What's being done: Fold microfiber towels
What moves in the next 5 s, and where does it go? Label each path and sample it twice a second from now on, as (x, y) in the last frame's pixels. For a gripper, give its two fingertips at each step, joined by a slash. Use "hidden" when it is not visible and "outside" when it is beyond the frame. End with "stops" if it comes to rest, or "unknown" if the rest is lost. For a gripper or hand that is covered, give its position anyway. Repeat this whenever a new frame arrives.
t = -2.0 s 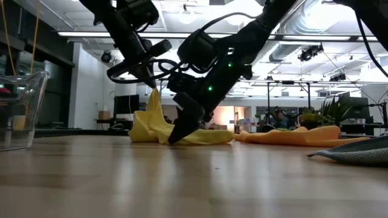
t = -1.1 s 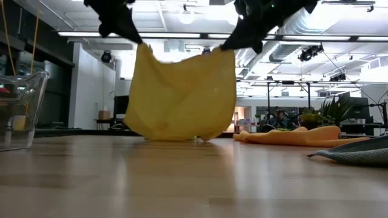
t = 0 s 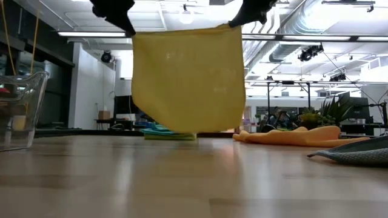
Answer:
yellow microfiber towel: (189, 80) (188, 96) (188, 112) (189, 126) (193, 136) (196, 140) (198, 140) (201, 137) (202, 137) (214, 135) (221, 135)
robot's left gripper: (134, 34)/(134, 34) (124, 42)/(124, 42) (98, 80)/(98, 80) (74, 108)/(74, 108) (81, 128)/(81, 128) (102, 129)/(102, 129) (123, 125)/(123, 125) (127, 121)/(127, 121) (128, 120)/(128, 120) (120, 120)/(126, 120) (129, 107)/(138, 105)
robot's right gripper: (230, 27)/(230, 27) (234, 32)/(234, 32) (240, 49)/(240, 49) (277, 89)/(277, 89) (302, 120)/(302, 120) (293, 125)/(293, 125) (277, 130)/(277, 130) (266, 129)/(266, 129) (265, 129)/(265, 129) (261, 125)/(270, 125) (269, 112)/(282, 115)

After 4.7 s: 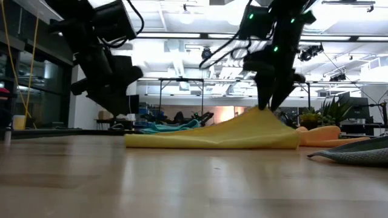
yellow microfiber towel: (221, 134) (221, 136) (220, 138) (219, 139) (219, 139) (219, 139) (212, 137) (203, 135) (193, 132) (187, 133) (181, 131)
robot's left gripper: (118, 116)/(125, 116) (142, 100)/(150, 96) (172, 73)/(177, 64) (174, 87)/(180, 79) (173, 92)/(179, 83) (173, 92)/(178, 83) (169, 96)/(173, 88) (162, 134)/(167, 130) (165, 138)/(170, 134) (149, 116)/(152, 113) (149, 116)/(153, 113)
robot's right gripper: (261, 110)/(272, 111) (274, 121)/(287, 123) (285, 98)/(297, 104) (279, 123)/(295, 133) (276, 145)/(294, 151) (269, 146)/(278, 149) (274, 117)/(275, 117) (230, 98)/(230, 98) (197, 107)/(197, 107) (182, 109)/(182, 109) (169, 100)/(174, 108)

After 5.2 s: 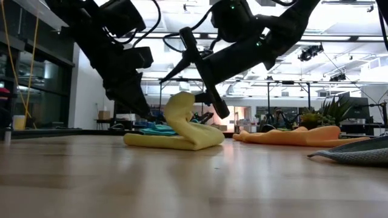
yellow microfiber towel: (179, 130) (176, 134) (175, 136) stops
robot's left gripper: (145, 116)/(148, 114) (141, 94)/(145, 91) (157, 78)/(162, 73) (187, 84)/(189, 79) (196, 128)/(196, 128) (145, 125)/(145, 125) (169, 71)/(169, 71) (160, 45)/(160, 45) (150, 29)/(150, 29) (151, 10)/(151, 10) (151, 13)/(151, 13)
robot's right gripper: (161, 85)/(171, 104) (164, 95)/(181, 117) (191, 82)/(206, 98) (272, 80)/(276, 86) (276, 85)/(276, 86) (276, 86)/(276, 86) (271, 81)/(271, 81) (251, 53)/(255, 60) (226, 79)/(246, 93) (203, 128)/(228, 144) (201, 106)/(213, 112)

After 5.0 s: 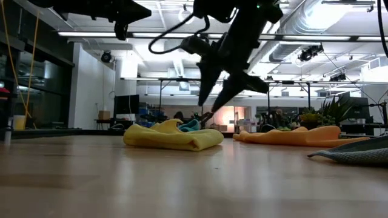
yellow microfiber towel: (173, 137) (174, 137) (179, 138) (191, 137) (193, 136) (193, 136) (190, 136) (187, 136) stops
robot's left gripper: (151, 13)/(151, 13) (151, 16)/(151, 16) (151, 19)/(151, 19) (150, 22)/(150, 22) (149, 27)/(149, 27) (149, 30)/(149, 30) (149, 30)/(149, 30) (148, 32)/(148, 32) (150, 46)/(150, 46) (159, 76)/(159, 76) (155, 35)/(155, 35)
robot's right gripper: (201, 106)/(213, 112) (192, 127)/(192, 127) (201, 146)/(201, 146) (211, 143)/(211, 143) (218, 107)/(218, 107) (203, 132)/(203, 132) (189, 145)/(189, 145) (190, 139)/(190, 139) (218, 116)/(218, 116) (233, 100)/(233, 100) (204, 96)/(207, 101)

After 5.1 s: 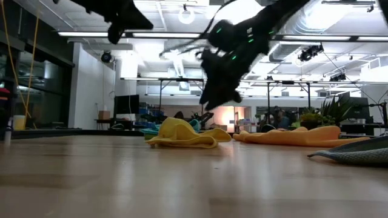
yellow microfiber towel: (187, 136) (187, 135) (189, 135) (178, 134) (172, 117) (172, 119) stops
robot's left gripper: (153, 28)/(153, 28) (145, 6)/(145, 6) (143, 11)/(143, 11) (118, 2)/(118, 2) (114, 2)/(114, 2) (114, 3)/(114, 3) (114, 4)/(114, 4) (117, 5)/(117, 5) (130, 8)/(130, 8) (134, 16)/(134, 16) (139, 23)/(139, 23)
robot's right gripper: (201, 104)/(206, 110) (193, 132)/(197, 138) (203, 144)/(204, 145) (185, 132)/(185, 132) (181, 104)/(181, 104) (186, 115)/(186, 115) (183, 111)/(188, 109) (198, 82)/(204, 83) (224, 42)/(230, 52) (228, 32)/(232, 43) (229, 32)/(230, 41)

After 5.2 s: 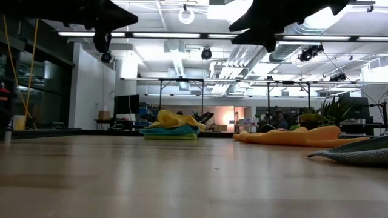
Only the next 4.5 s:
gray microfiber towel: (364, 152) (364, 152) (364, 152) (364, 152) (353, 149) (295, 136) (237, 123) (213, 119) stops
robot's left gripper: (138, 19)/(138, 19) (141, 16)/(141, 16) (143, 23)/(143, 23) (143, 24)/(143, 24) (143, 25)/(143, 25) (147, 29)/(147, 28) (170, 51)/(172, 47) (174, 85)/(177, 81) (167, 130)/(167, 132) (164, 147)/(164, 151)
robot's right gripper: (229, 30)/(231, 41) outside/(381, 50) outside outside outside (348, 93)/(348, 93) (231, 60)/(231, 60) (247, 76)/(247, 76) (244, 83)/(244, 83) (241, 80)/(241, 80)

